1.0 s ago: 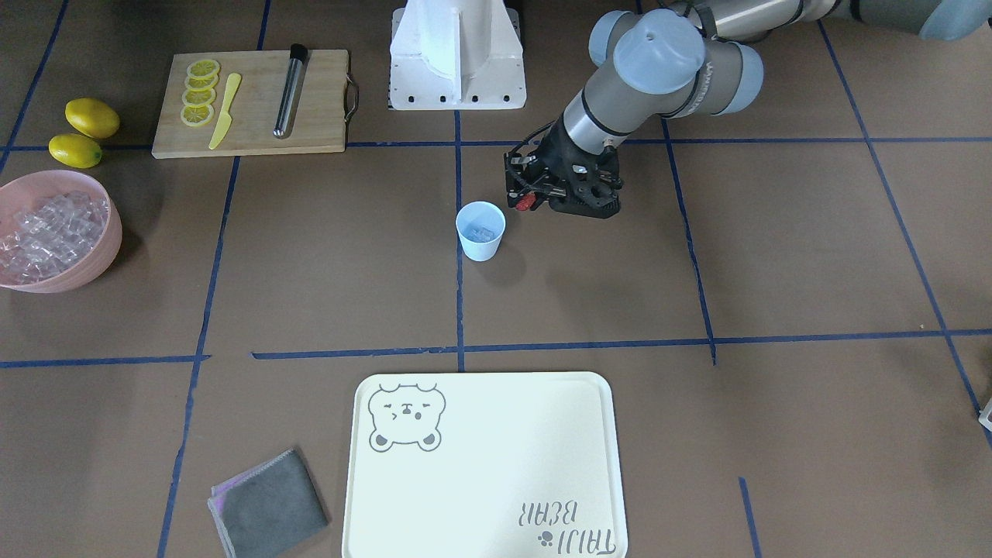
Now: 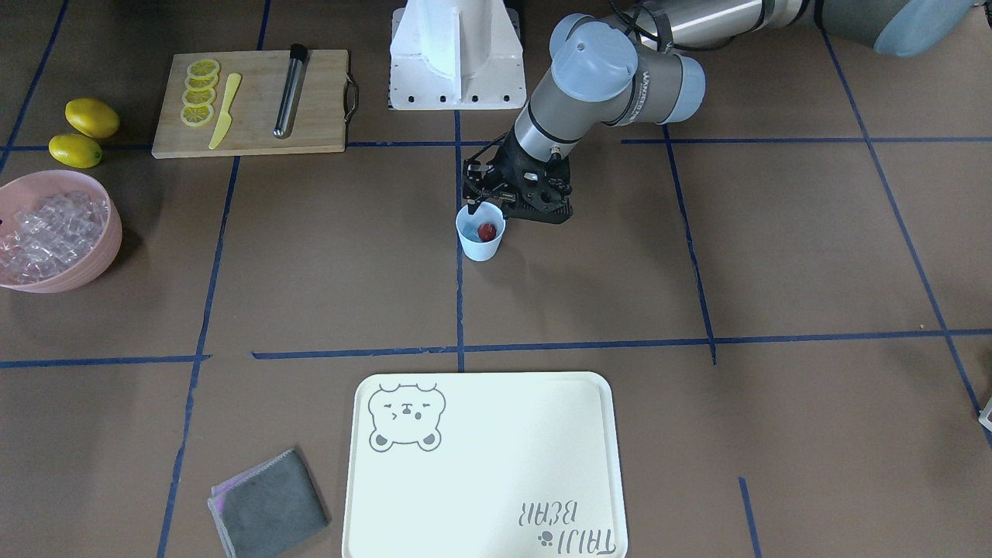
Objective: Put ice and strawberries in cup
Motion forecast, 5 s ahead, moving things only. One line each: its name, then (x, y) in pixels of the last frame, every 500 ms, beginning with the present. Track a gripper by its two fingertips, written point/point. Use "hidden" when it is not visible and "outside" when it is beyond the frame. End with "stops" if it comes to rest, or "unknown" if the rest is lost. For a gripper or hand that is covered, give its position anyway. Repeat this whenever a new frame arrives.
robot's left gripper: (505, 216)/(470, 210) (545, 222)/(498, 215) (706, 243)/(658, 233) (911, 249)/(851, 233) outside/(990, 177) outside/(985, 148) outside/(981, 140) outside/(979, 134) outside outside outside

